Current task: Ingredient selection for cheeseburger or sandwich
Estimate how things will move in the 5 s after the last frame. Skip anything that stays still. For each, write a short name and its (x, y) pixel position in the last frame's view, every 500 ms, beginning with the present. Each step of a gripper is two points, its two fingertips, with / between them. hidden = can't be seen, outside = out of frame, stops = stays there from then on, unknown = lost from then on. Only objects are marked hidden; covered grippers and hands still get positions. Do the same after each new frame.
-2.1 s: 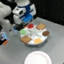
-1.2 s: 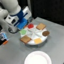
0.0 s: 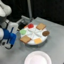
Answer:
gripper: (16, 39)/(19, 31) (17, 40)/(18, 31) (19, 43)/(20, 35) (21, 44)/(22, 36) (23, 43)/(24, 35) (24, 43)/(25, 36) (24, 43)/(25, 35) (23, 43)/(24, 36) (23, 43)/(24, 35) (23, 43)/(24, 35) (23, 43)/(24, 36)

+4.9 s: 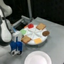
darker bread slice: (26, 39) (26, 39) (26, 39) (24, 40) (23, 41) (24, 42) (28, 46) (31, 52) (34, 57) (37, 59) (39, 62)
gripper: (23, 43)/(24, 36) (24, 41)/(24, 39) (24, 40)/(24, 39) (22, 41)/(22, 40) (21, 43)/(21, 42) (21, 43)/(21, 42) (25, 47)/(25, 46) (28, 54)/(28, 53) (32, 59)/(32, 58) (33, 62)/(33, 60) (37, 63)/(37, 62)

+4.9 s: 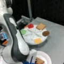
darker bread slice: (39, 61) (39, 62) (39, 63) (39, 63) (39, 63) (39, 63) (39, 63) stops
gripper: (36, 63)/(36, 61) outside/(37, 63) outside/(37, 63) outside/(36, 63) outside/(36, 63) outside/(36, 63) outside/(36, 63) outside/(37, 60) outside/(38, 59) outside/(37, 55) (30, 51)/(37, 43)

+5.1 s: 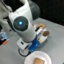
gripper: (30, 48)/(38, 40) (28, 38)/(35, 33) (25, 34)/(33, 30) (29, 31)/(35, 27) (30, 32)/(35, 27) (30, 33)/(35, 28) (31, 34)/(36, 30) (32, 35)/(37, 31) (32, 35)/(37, 30) (32, 34)/(37, 30) (32, 34)/(37, 30)

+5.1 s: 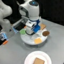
green lettuce leaf: (23, 32) (23, 32) (23, 32) (23, 32) (23, 32) (23, 32) (23, 32) (23, 33) (23, 33) (23, 34) (22, 35)
lighter bread slice: (41, 27) (41, 27) (41, 27) (41, 27) (41, 27) (41, 27) (41, 27) (40, 26) (40, 26) (39, 25) (38, 25)
brown burger patty: (46, 33) (46, 33) (46, 33) (46, 33) (46, 33) (46, 33) (46, 33) (46, 33) (46, 32) (46, 32) (45, 31)
yellow cheese slice: (38, 41) (38, 41) (38, 41) (38, 41) (38, 41) (38, 41) (38, 41) (39, 40) (40, 40) (41, 40) (42, 39)
gripper: (32, 34)/(37, 30) (32, 34)/(37, 30) (32, 34)/(37, 30) (31, 35)/(36, 31) (31, 35)/(36, 31) (31, 36)/(36, 31) (32, 36)/(36, 31) (32, 36)/(36, 31) (32, 36)/(36, 31) (33, 36)/(35, 31) (33, 36)/(35, 31)

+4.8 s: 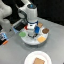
green lettuce leaf: (22, 35) (23, 35) (23, 36) (23, 37) (23, 38) (24, 39) (25, 40) (26, 40) (26, 40) (26, 40) (25, 40)
red tomato slice: (28, 27) (27, 28) (26, 28) (25, 29) (24, 30) (24, 31) (23, 32) (23, 33) (23, 33) (23, 32) (23, 32)
lighter bread slice: (38, 25) (37, 25) (36, 25) (35, 25) hidden hidden (31, 26) (29, 27) (29, 27) (30, 26) (31, 26)
brown burger patty: (46, 31) (45, 30) (45, 30) (44, 29) (43, 28) (42, 28) (41, 27) (40, 26) (40, 26) (41, 27) (41, 27)
yellow cheese slice: (41, 39) (42, 39) (43, 38) (44, 37) (45, 36) (45, 36) (45, 34) (45, 33) (45, 33) (45, 34) (45, 34)
gripper: (33, 36)/(35, 31) (33, 36)/(35, 31) (34, 36)/(34, 31) (34, 36)/(34, 31) (35, 37)/(33, 31) (35, 37)/(33, 32) (35, 37)/(33, 32) (35, 37)/(32, 32) (35, 37)/(32, 32) (34, 36)/(32, 30) (34, 35)/(32, 30)

